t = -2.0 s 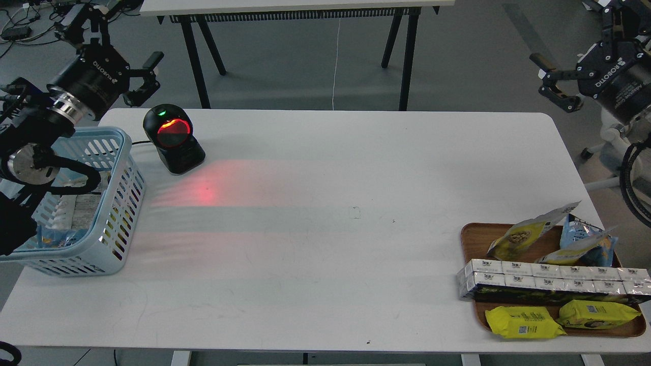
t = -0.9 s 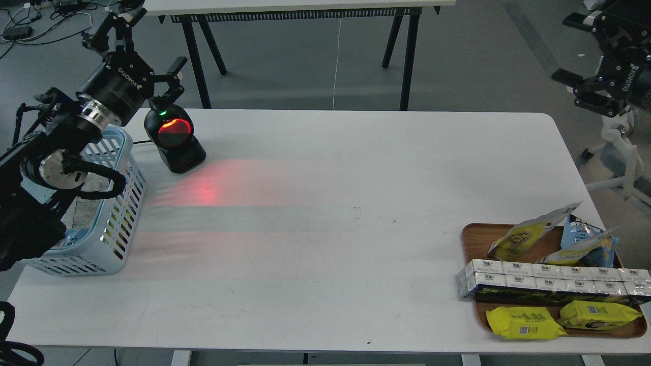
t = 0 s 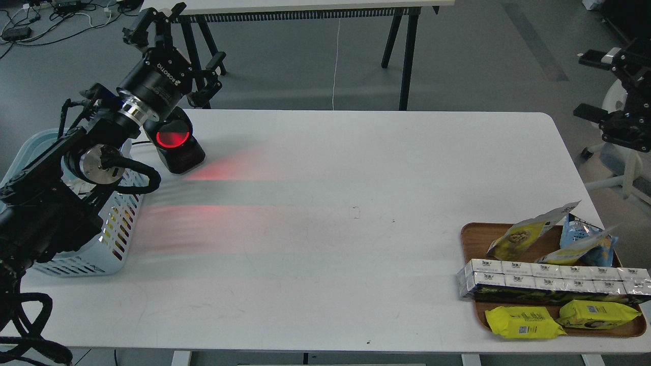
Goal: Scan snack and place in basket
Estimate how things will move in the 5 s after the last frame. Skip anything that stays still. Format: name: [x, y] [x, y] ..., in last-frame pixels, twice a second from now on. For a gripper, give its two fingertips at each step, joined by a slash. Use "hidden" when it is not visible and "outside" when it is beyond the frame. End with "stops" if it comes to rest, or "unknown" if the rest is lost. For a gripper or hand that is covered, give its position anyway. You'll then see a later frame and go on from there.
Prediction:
robot's left gripper: [194, 13]/[228, 58] [182, 4]/[216, 51] [183, 10]/[216, 56] [187, 15]/[219, 61] [197, 20]/[229, 64] [191, 13]/[224, 58] [178, 6]/[213, 51] [184, 13]/[218, 58] [196, 18]/[229, 62] [197, 19]/[231, 64] [202, 23]/[235, 66]
robot's right gripper: [586, 54]/[580, 102] [583, 145]/[612, 162] [585, 187]/[627, 178] [579, 60]/[608, 81] outside/[572, 25] outside/[473, 14] [400, 105]/[434, 77] [511, 191]/[523, 137] [568, 225]/[578, 174] [559, 223]/[570, 175] [544, 229]/[552, 195]

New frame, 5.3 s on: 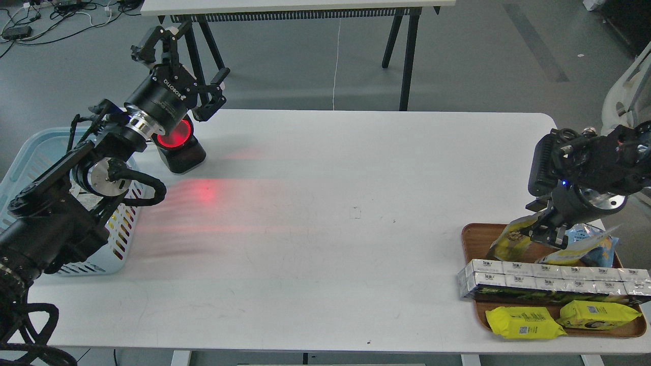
yellow and white snack pouch: [525, 234] [509, 215] [432, 194] [332, 214] [309, 223] stops
robot's left gripper: [199, 31]/[231, 73] [202, 33]/[234, 76] [204, 33]/[236, 75] [208, 35]/[240, 77] [208, 36]/[240, 78] [201, 33]/[233, 75] [162, 4]/[198, 50] outside outside outside [357, 122]/[323, 99]
robot's right gripper: [528, 218]/[529, 214] [519, 206]/[519, 206] [452, 150]/[452, 150] [322, 194]/[322, 194] [304, 231]/[304, 186] [238, 196]/[253, 149] outside outside outside outside outside

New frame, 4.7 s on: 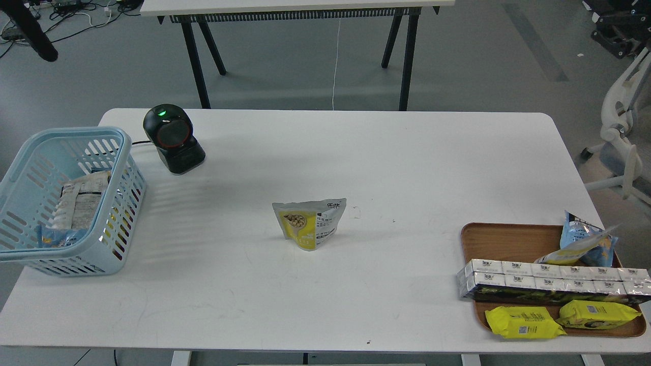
yellow and white snack pouch: [310, 222] [310, 222] [310, 222] [310, 222] [310, 222] [309, 222] [305, 222] [280, 152] [232, 137] [157, 135] [86, 130]
robot's left gripper: outside [328, 204]/[308, 162] [334, 221]/[323, 177] [319, 205]/[309, 168] [322, 203]/[318, 185] [310, 200]/[309, 197] [299, 204]/[299, 204] [272, 136]/[272, 136] [223, 114]/[223, 114] [136, 108]/[136, 108] [55, 102]/[55, 102]
robot's right gripper: outside outside/[618, 10] outside/[608, 36] outside/[618, 26] outside/[643, 27] outside/[640, 41] outside/[637, 51] outside/[636, 50] outside/[638, 43] outside/[639, 51] outside/[622, 62]

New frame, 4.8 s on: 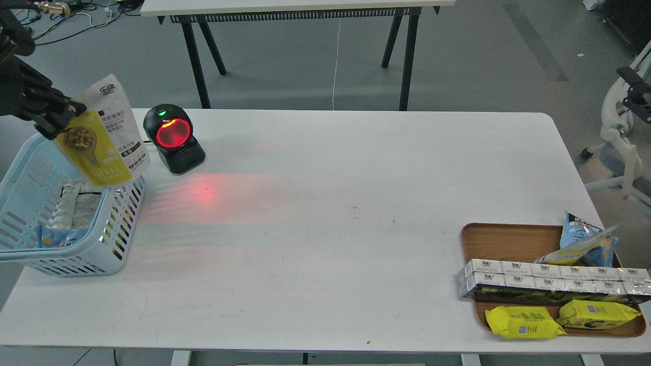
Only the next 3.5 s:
yellow and white snack pouch: [101, 134] [60, 123] [41, 154] [46, 189] [57, 196] stops
robot's left gripper: [78, 104]/[78, 104] [28, 86]/[28, 86] [12, 132]/[12, 132] [30, 177]/[28, 175] [81, 135]/[49, 104] outside outside outside/[175, 28]
robot's right gripper: outside/[630, 60] outside/[613, 64] outside/[612, 65] outside/[613, 64] outside/[613, 67] outside/[598, 33] outside/[558, 8] outside/[488, 33]

